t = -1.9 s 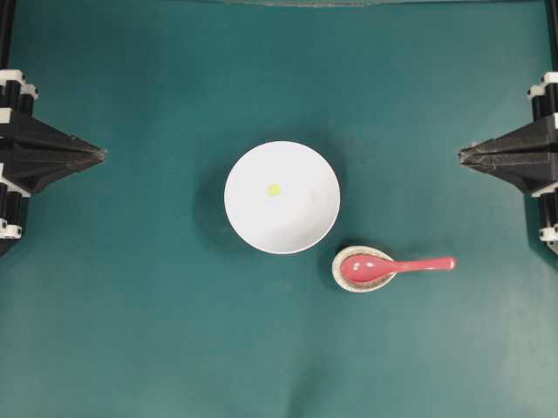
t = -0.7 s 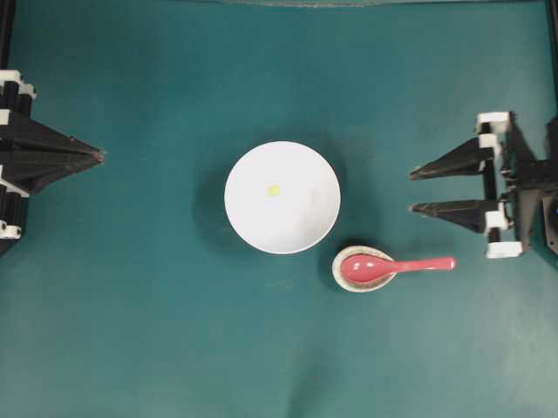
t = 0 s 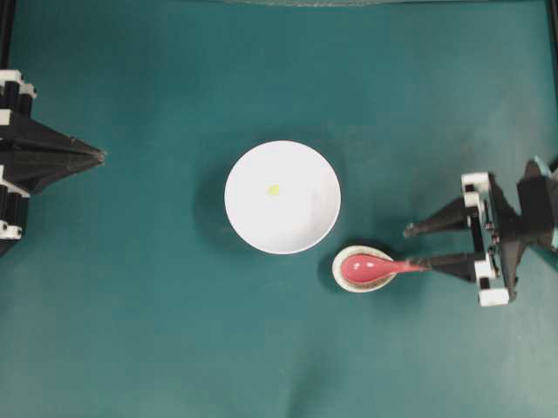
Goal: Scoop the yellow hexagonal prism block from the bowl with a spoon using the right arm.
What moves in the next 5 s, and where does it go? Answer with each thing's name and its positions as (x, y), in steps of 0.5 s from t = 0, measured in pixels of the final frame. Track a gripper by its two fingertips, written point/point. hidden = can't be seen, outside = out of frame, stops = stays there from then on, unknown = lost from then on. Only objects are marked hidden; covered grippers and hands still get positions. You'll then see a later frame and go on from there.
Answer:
red spoon: (391, 267) (391, 267) (391, 267) (390, 269) (388, 269) (384, 268) (358, 229) (338, 201) (324, 198) (322, 195) (316, 194)
robot's right gripper: (418, 274)/(411, 224) (416, 289)/(410, 241) (415, 292)/(409, 245) (413, 285)/(409, 254) (412, 287)/(408, 257) (411, 285)/(407, 254) (385, 241)/(383, 209) (358, 210)/(359, 180) (341, 205)/(343, 176) (338, 199)/(342, 170) (333, 202)/(337, 173)

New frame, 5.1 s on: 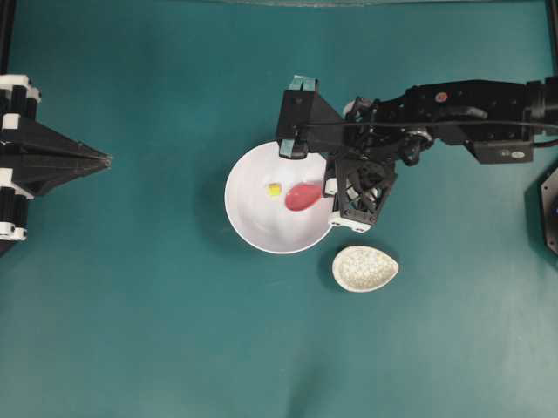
red spoon: (314, 194) (300, 195) (286, 193) (274, 189) (271, 182) (313, 191) (323, 197) (323, 194) (313, 194) (295, 188) (278, 184)
yellow block: (274, 190) (264, 188) (259, 179) (283, 210) (284, 212) (283, 212) (283, 212) (283, 212) (283, 212) (276, 214) (273, 212)
robot's right gripper: (329, 202)/(333, 174) (315, 205)/(319, 177) (300, 202)/(304, 174) (289, 197)/(293, 169) (286, 193)/(292, 165) (329, 201)/(335, 172) (345, 206)/(351, 176) (346, 200)/(351, 171) (335, 203)/(340, 175) (311, 200)/(317, 172) (290, 192)/(296, 164)

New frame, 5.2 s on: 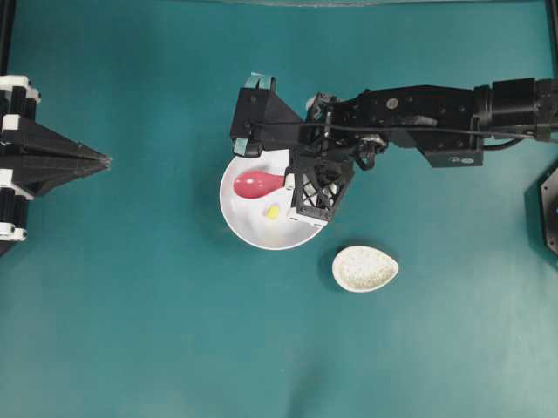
red spoon: (273, 183) (273, 172) (310, 179) (324, 189) (317, 202) (299, 203) (281, 203) (269, 203) (261, 203) (257, 201) (253, 199)
yellow block: (273, 212) (274, 213) (274, 213) (274, 213) (271, 213) (258, 211) (245, 208) (235, 207) (227, 207) (225, 206) (223, 205)
robot's right gripper: (288, 192)/(294, 164) (287, 183)/(292, 153) (334, 190)/(338, 159) (343, 194)/(347, 163) (339, 207)/(341, 177) (328, 212)/(329, 182) (303, 213)/(304, 183) (285, 211)/(286, 182) (276, 211)/(277, 181) (271, 210)/(273, 180) (268, 209)/(271, 179)

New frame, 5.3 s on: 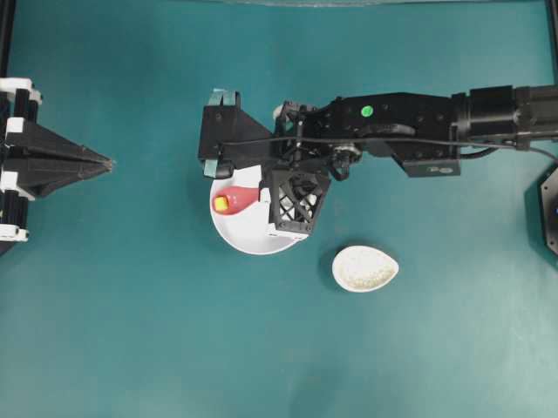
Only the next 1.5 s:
red spoon: (250, 198) (239, 188) (246, 180) (274, 185)
yellow block: (221, 204) (209, 192) (218, 185) (248, 189)
white bowl: (266, 199) (278, 198) (282, 198) (282, 198)
robot's right gripper: (263, 205)/(265, 175) (252, 198)/(254, 167) (266, 189)/(269, 156) (302, 201)/(306, 169)

